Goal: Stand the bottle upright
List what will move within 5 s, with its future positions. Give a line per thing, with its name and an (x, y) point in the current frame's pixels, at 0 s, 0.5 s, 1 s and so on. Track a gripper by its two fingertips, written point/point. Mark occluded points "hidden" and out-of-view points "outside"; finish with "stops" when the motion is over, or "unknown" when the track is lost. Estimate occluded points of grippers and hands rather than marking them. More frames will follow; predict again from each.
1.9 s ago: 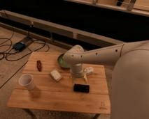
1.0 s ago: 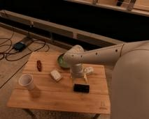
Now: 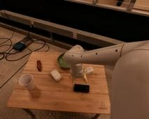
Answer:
robot's right gripper: (73, 84)/(87, 84) (73, 84)/(87, 84) (73, 84)/(87, 84) (73, 84)/(87, 84) (73, 84)/(87, 84) (73, 84)/(87, 84) (73, 84)/(87, 84) (73, 84)/(87, 84) (73, 84)/(87, 84) (74, 84)/(87, 83) (77, 84)/(89, 83)

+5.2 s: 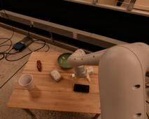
robot's right gripper: (77, 83)/(90, 83) (79, 81)/(91, 80) (80, 79)/(91, 79) (80, 77)/(91, 77) (79, 76)/(91, 76) (78, 76)/(90, 76) (74, 76)/(86, 77) (73, 76)/(84, 76) (73, 76)/(84, 75) (76, 75)/(87, 75) (80, 74)/(91, 73)

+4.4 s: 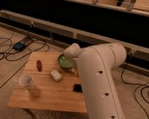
robot's right gripper: (75, 76)/(87, 75) (80, 74)/(91, 74) (82, 72)/(93, 72) (82, 71)/(92, 69) (83, 70)/(93, 67) (84, 68)/(94, 66) (85, 66)/(95, 65) (86, 64)/(96, 64) (88, 62)/(98, 63) (89, 61)/(100, 63) (91, 60)/(101, 63)

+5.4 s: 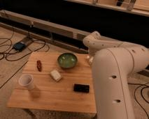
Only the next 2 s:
robot's right gripper: (91, 59)/(101, 62) (89, 62)/(100, 64) stops

